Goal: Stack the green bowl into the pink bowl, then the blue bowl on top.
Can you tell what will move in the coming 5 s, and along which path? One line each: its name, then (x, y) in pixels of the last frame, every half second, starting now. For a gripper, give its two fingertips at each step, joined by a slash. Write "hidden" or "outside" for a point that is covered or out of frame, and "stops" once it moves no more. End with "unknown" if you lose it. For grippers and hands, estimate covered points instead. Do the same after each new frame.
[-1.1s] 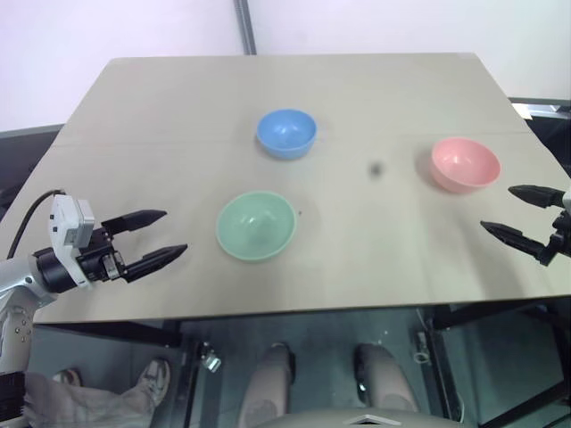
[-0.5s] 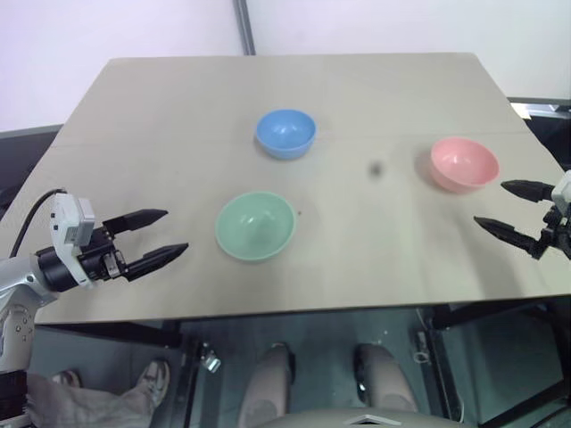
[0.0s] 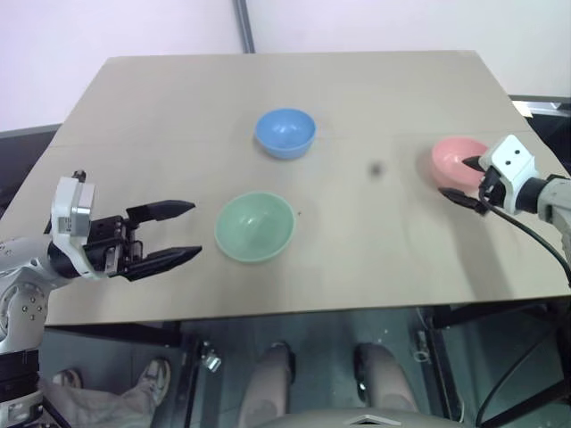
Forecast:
pink bowl: (465, 165) (464, 160) (365, 197) (349, 202) stops
green bowl: (255, 226) (255, 226) (255, 226) (255, 226) (255, 226) (244, 217) (285, 145) (317, 162) (335, 180) (350, 195) (350, 195)
left gripper: (195, 205)/(203, 249) (209, 220)/(212, 268) (210, 220)/(220, 263) (221, 213)/(236, 256) (237, 229)/(233, 276) (236, 248)/(238, 254) (270, 181)/(273, 188) (275, 166)/(275, 178) (262, 148)/(259, 166) (255, 134)/(248, 156) (266, 139)/(258, 154)
right gripper: (462, 160)/(438, 189) (449, 176)/(436, 184) (359, 221)/(351, 232) (333, 205)/(329, 244) (359, 214)/(352, 260) (368, 210)/(358, 254) (374, 207)/(362, 250) (389, 198)/(373, 239) (400, 187)/(381, 226) (407, 175)/(385, 211) (406, 162)/(380, 195)

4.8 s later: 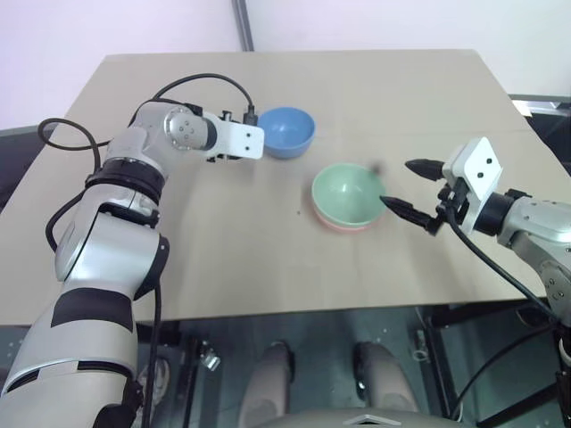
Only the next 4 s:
blue bowl: (285, 134) (285, 134) (286, 132) (286, 128) (319, 113) (345, 167) (350, 188) stops
left gripper: (262, 136)/(252, 155) (270, 142)/(266, 151) (276, 136)/(266, 153) (282, 144)/(277, 153) (303, 142)/(300, 148) (322, 168)/(313, 183) (309, 133)/(304, 154) (268, 152)/(279, 180) (240, 174)/(261, 206)
right gripper: (404, 163)/(379, 197) (409, 159)/(382, 193) (410, 158)/(383, 192) (410, 159)/(383, 193) (412, 159)/(384, 192) (424, 156)/(394, 188) (426, 156)/(396, 187) (430, 169)/(403, 202) (433, 178)/(408, 212)

